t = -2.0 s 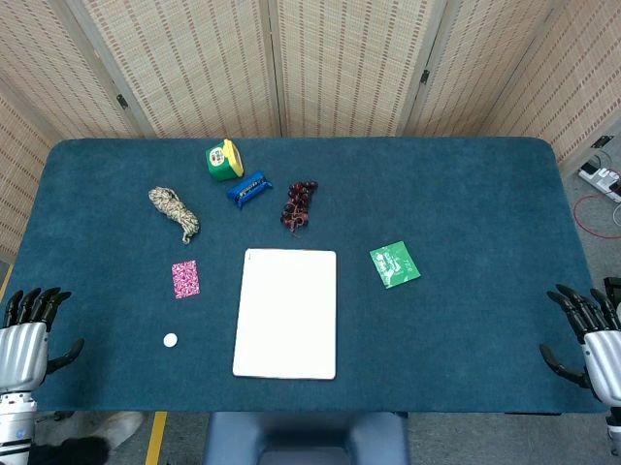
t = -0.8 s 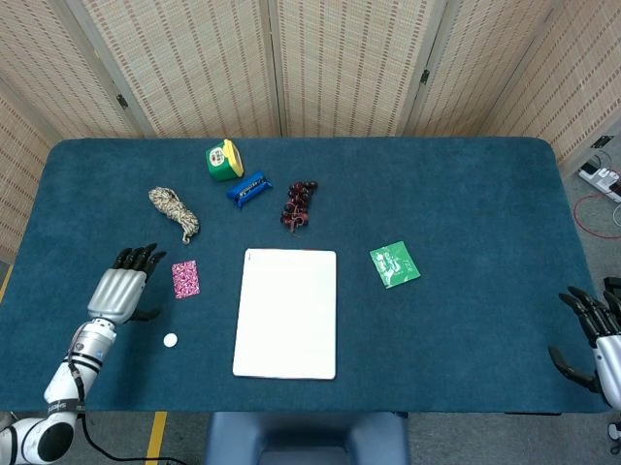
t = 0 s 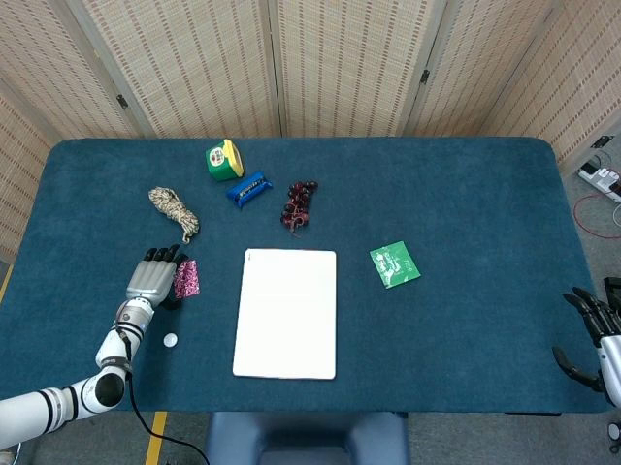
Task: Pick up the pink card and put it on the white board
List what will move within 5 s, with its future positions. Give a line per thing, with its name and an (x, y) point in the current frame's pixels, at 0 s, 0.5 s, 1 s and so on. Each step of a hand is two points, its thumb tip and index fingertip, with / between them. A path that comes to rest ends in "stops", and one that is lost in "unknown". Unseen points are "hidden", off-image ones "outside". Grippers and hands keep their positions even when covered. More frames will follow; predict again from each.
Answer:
pink patterned card: (185, 279) (185, 279) (186, 278) (186, 278) (187, 280) (199, 285) (245, 288) (274, 290) stops
left robot hand: (180, 303)/(187, 258) (182, 301)/(189, 259) (184, 301)/(189, 259) (184, 301)/(188, 260) (185, 301)/(189, 262) (197, 303)/(203, 267) (236, 307)/(251, 269) (262, 308)/(281, 268) (221, 309)/(236, 273) (171, 333)/(179, 297) (162, 350)/(170, 319)
right robot hand: (554, 348)/(563, 294) (555, 347)/(564, 294) (556, 347)/(566, 294) (556, 348)/(566, 295) (557, 348)/(567, 295) (558, 349)/(568, 296) (563, 350)/(573, 297) (569, 352)/(580, 298) (556, 347)/(566, 294) (551, 344)/(558, 291) (548, 346)/(556, 293)

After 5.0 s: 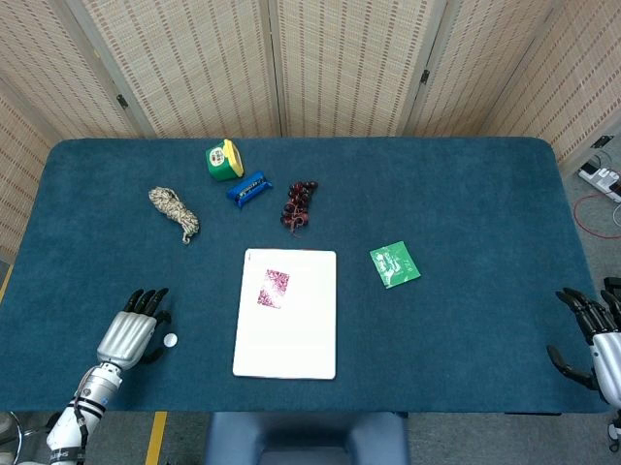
small white disc: (170, 340) (170, 340) (170, 340) (167, 342) (166, 342) (190, 319) (237, 300) (272, 293) (278, 294) stops
left robot hand: (162, 350)/(170, 319) (170, 353)/(175, 329) (172, 348)/(176, 331) (167, 352)/(171, 333) (166, 352)/(170, 333) (187, 330)/(193, 309) (234, 309)/(242, 289) (268, 301)/(278, 282) (274, 298)/(286, 270) (222, 283)/(232, 235) (128, 299)/(123, 251)
right robot hand: (548, 346)/(556, 293) (547, 347)/(554, 294) (550, 348)/(558, 294) (549, 348)/(557, 294) (550, 349)/(558, 295) (551, 349)/(559, 295) (555, 349)/(564, 295) (557, 347)/(566, 294) (563, 349)/(572, 295) (562, 348)/(572, 294) (557, 345)/(567, 290)

